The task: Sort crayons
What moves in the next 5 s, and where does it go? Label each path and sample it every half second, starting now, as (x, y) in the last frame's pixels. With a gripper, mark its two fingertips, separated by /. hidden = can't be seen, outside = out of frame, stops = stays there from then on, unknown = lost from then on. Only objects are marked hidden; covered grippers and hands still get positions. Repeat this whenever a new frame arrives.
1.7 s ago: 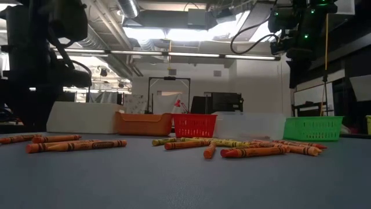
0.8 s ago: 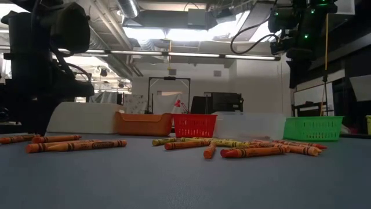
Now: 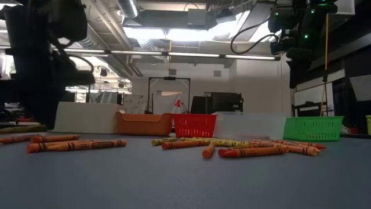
yellow crayon: (22, 129) (68, 106) (114, 82) (119, 78) (108, 85) hidden hidden hidden hidden hidden hidden
robot's left gripper: (49, 127)/(50, 127) (91, 97)/(91, 96) (126, 71)/(127, 71) (129, 68)/(129, 68) (120, 76)/(121, 77) (115, 79)/(118, 80) stops
robot's right gripper: (293, 90)/(294, 89) (292, 89)/(293, 89) (281, 84)/(282, 86) (276, 78)/(277, 82) (268, 70)/(268, 75) (279, 88)/(280, 92) (284, 117)/(289, 120) (285, 138)/(292, 141) (286, 139)/(293, 141) (295, 141)/(302, 143) (289, 146)/(296, 147)

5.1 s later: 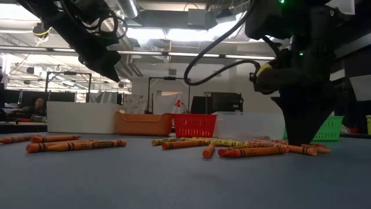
orange crayon: (304, 147) (308, 147) (311, 147) (303, 134) (282, 111) (265, 106) (248, 100) hidden hidden hidden hidden
robot's right gripper: (291, 151)/(298, 152) (291, 153)/(298, 154) (293, 154)/(298, 154) (294, 149)/(296, 149) (255, 98)/(255, 97) (246, 99)/(246, 99) (243, 100)/(243, 100) (243, 101)/(243, 99) (245, 102)/(247, 102) (268, 98)/(270, 101) (293, 134)/(296, 133)

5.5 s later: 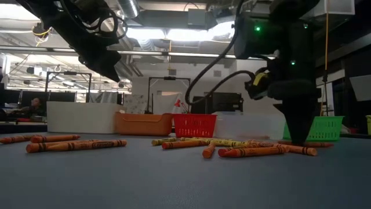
red-orange crayon: (19, 139) (19, 139) (19, 139) (19, 139) (19, 139) (19, 139) (19, 139) (19, 139) (19, 139) (30, 133) (49, 123)
robot's left gripper: (116, 80)/(119, 81) (116, 79)/(119, 81) (116, 80)/(119, 81) (116, 80)/(119, 81) (123, 80)/(126, 79) (98, 91)/(100, 88) (51, 100)/(57, 95) (15, 121)/(26, 119) (12, 138)/(25, 138) (15, 142)/(22, 142) (22, 140)/(23, 140)
robot's right gripper: (295, 150)/(298, 148) (295, 149)/(296, 148) (294, 148)/(294, 147) (292, 110)/(292, 110) (296, 101)/(297, 100) (298, 102)/(300, 101) (297, 102)/(300, 101) (292, 102)/(295, 100) (287, 101)/(290, 100) stops

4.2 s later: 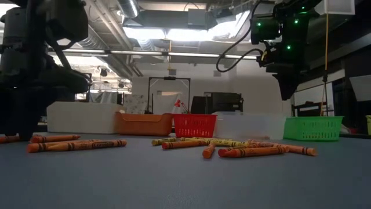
red-orange crayon: (19, 139) (38, 129) (56, 119) (87, 104) (136, 84) hidden hidden hidden hidden hidden hidden
robot's left gripper: (11, 142)/(23, 141) (20, 142)/(21, 142) (36, 132)/(36, 132) (106, 99)/(107, 99) (139, 83)/(139, 83) (146, 74)/(146, 74) (143, 81)/(144, 81) (142, 96)/(145, 98) stops
robot's right gripper: (286, 101)/(289, 100) (286, 101)/(289, 100) (285, 101)/(289, 100) (283, 101)/(286, 100) (280, 101)/(284, 99) (278, 100)/(281, 99) (272, 100)/(276, 100) (260, 92)/(262, 93) (261, 79)/(263, 83) (263, 74)/(268, 78) (257, 112)/(263, 113)

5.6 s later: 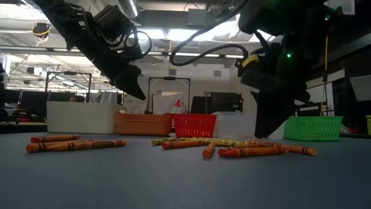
red-orange crayon: (269, 144) (269, 144) (270, 145) (273, 138) (276, 132) (292, 89) (300, 78) (303, 80) (304, 96) (304, 114) hidden
orange crayon: (293, 149) (293, 149) (300, 149) stops
robot's right gripper: (256, 138)/(262, 137) (254, 138)/(260, 138) (253, 147)/(259, 146) (256, 146)/(256, 146) (264, 141)/(264, 141) (282, 90)/(282, 90) (294, 76)/(295, 76) (298, 81)/(299, 80) (301, 98)/(301, 98) (298, 125)/(299, 125) (296, 127)/(297, 127)

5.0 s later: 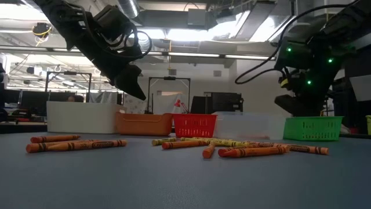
orange crayon: (63, 146) (63, 146) (63, 146) (63, 146) (63, 146) (63, 146) (59, 145) (53, 143) (56, 142) (86, 123) (131, 91)
robot's left gripper: (142, 97)/(145, 98) (143, 96)/(145, 97) (148, 83)/(150, 79) (125, 84)/(126, 75) (88, 136)/(87, 131) (94, 141)/(94, 139) (89, 145)/(88, 143) (86, 146)/(86, 146) (91, 144)/(91, 143) (116, 125)/(116, 124) (157, 80)/(158, 80)

